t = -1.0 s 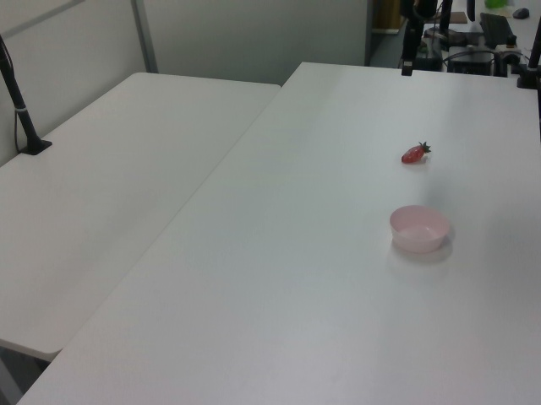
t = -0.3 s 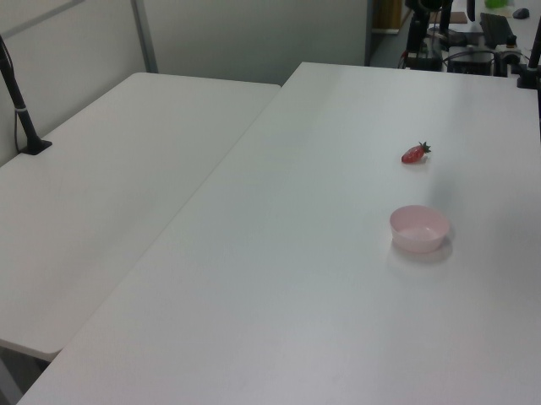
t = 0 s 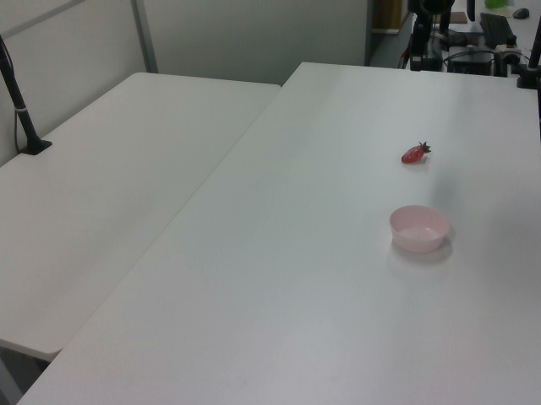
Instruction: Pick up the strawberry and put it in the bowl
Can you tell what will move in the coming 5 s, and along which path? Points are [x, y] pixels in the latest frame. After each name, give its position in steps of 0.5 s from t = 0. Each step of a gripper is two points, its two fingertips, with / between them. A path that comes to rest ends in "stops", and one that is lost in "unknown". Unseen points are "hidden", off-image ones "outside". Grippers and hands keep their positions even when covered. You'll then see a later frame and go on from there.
red strawberry: [415, 154] [415, 154] [415, 154] [415, 154] [415, 154] [414, 150] [409, 119] [399, 122] [407, 173] [416, 212] [415, 228]
gripper: [422, 55]/[416, 70] [429, 70]/[430, 85] [420, 120]/[426, 135] [420, 140]/[427, 154] [416, 146]/[423, 159] [416, 152]/[420, 160] [409, 121]/[413, 129] [400, 121]/[404, 130] [408, 171]/[413, 181] [420, 202]/[429, 220] [403, 139]/[408, 163]

